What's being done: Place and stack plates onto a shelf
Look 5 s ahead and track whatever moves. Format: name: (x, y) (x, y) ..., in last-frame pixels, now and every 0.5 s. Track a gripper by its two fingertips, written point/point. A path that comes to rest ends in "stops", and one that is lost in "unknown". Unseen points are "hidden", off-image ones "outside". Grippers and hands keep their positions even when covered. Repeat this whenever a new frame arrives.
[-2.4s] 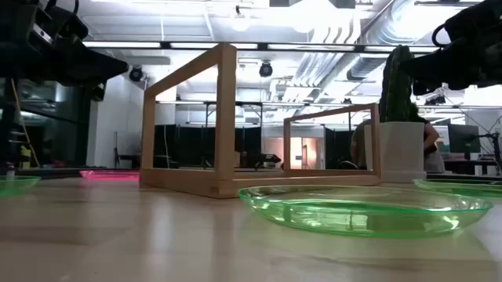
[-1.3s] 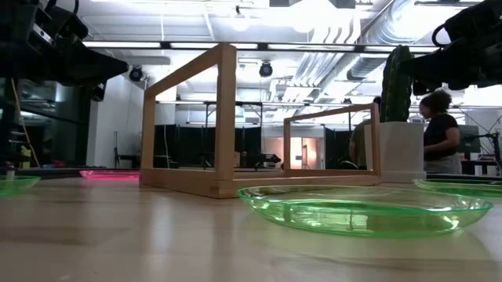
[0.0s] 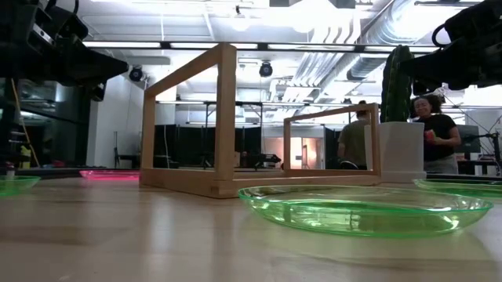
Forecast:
robot's right gripper: (398, 70)/(398, 70) (398, 70)/(398, 70) outside (433, 38)/(434, 42) outside outside outside outside outside outside outside

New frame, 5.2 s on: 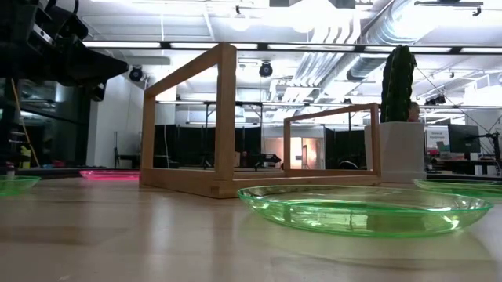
pink translucent plate: hidden hidden hidden (403, 37) (343, 106) (295, 162) (296, 169) (296, 175) stops
robot's left gripper: (128, 68)/(128, 68) (128, 68)/(128, 68) (128, 68)/(128, 68) (128, 68)/(128, 68) (128, 68)/(128, 68) (128, 68)/(128, 68) (128, 68)/(128, 68) (128, 68)/(128, 68) (128, 68)/(128, 68) (130, 35)/(130, 35) (126, 8)/(126, 7)
robot's right gripper: outside outside outside (382, 80)/(382, 80) (328, 136)/(328, 136) (325, 158)/(325, 158) (321, 158)/(324, 162) (321, 140)/(334, 152) (343, 41)/(352, 64) (441, 55)/(440, 79) (408, 42)/(412, 67)

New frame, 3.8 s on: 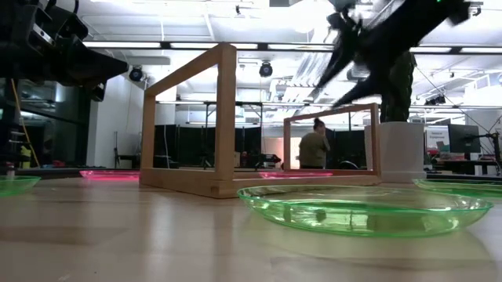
green translucent plate: (3, 185) (3, 185) (3, 185) (3, 185) (3, 185) (3, 185) (3, 185) (1, 185) (13, 92) hidden hidden
robot's left gripper: (128, 68)/(128, 68) (128, 67)/(128, 67) (126, 22)/(126, 22) outside (38, 57)/(1, 36) (20, 146)/outside (26, 191)/outside (10, 191)/(6, 191) (57, 101)/(57, 101) outside (224, 72)/(224, 72)
robot's right gripper: (318, 89)/(331, 105) (419, 34)/(421, 61) (425, 50)/(427, 74) (380, 38)/(387, 62) (367, 39)/(375, 62) (377, 48)/(384, 71) (379, 54)/(387, 75) stops

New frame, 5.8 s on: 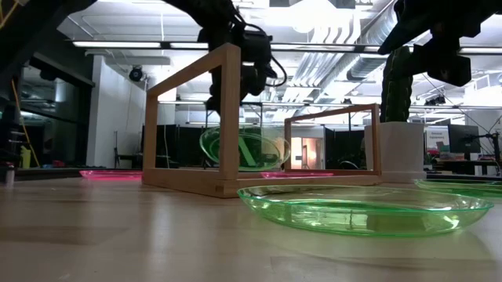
green translucent plate: (245, 149) (245, 151) (248, 160) (250, 168) (253, 177) stops
green translucent plate: (472, 189) (472, 189) (472, 189) (472, 189) (472, 189) (472, 189) (472, 189) (475, 188) (463, 189) (455, 190) (454, 190)
robot's left gripper: (231, 131)/(231, 131) (232, 132)/(232, 132) (235, 153)/(236, 153) (237, 106)/(241, 102) (226, 20)/(227, 9) (202, 15)/(201, 3) stops
robot's right gripper: (379, 56)/(387, 77) (380, 56)/(387, 77) (378, 56)/(385, 77) (366, 55)/(375, 75) (359, 68)/(370, 84) (431, 126)/(447, 131) (439, 175)/(455, 172) (446, 190)/(454, 186) (434, 131)/(435, 131) (361, 55)/(361, 55) (486, 97)/(489, 98)

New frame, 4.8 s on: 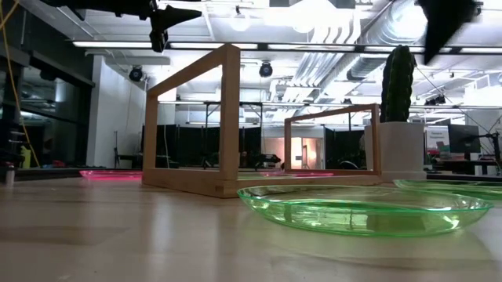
green translucent plate: (455, 190) (454, 190) (452, 190) (443, 189) (421, 169) (386, 128) (343, 76) (299, 79) (269, 130) (255, 158) (252, 164)
robot's right gripper: (424, 64)/(424, 64) outside outside (486, 190)/outside (467, 167)/(467, 167) (421, 101)/(421, 101) (381, 81)/(381, 81) (335, 86)/(335, 86) (306, 121)/(306, 121) (294, 142)/(294, 142) (289, 140)/(291, 141)

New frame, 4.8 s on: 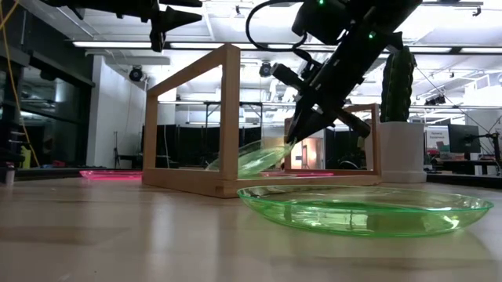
green translucent plate: (251, 158) (253, 175) stops
robot's left gripper: (202, 17)/(203, 6) (202, 17)/(203, 6) (202, 18)/(202, 7) (202, 18)/(203, 7) (202, 18)/(203, 7) (202, 18)/(202, 7) (202, 18)/(202, 7) (151, 89)/(158, 87) (117, 158)/(124, 158) (120, 173)/(125, 174) (118, 175)/(123, 177)
robot's right gripper: (290, 141)/(290, 141) (279, 133)/(294, 144) (317, 80)/(330, 94) (349, 64)/(360, 78) (363, 78)/(373, 101) outside/(327, 19) outside/(327, 21) (325, 2)/(328, 26) stops

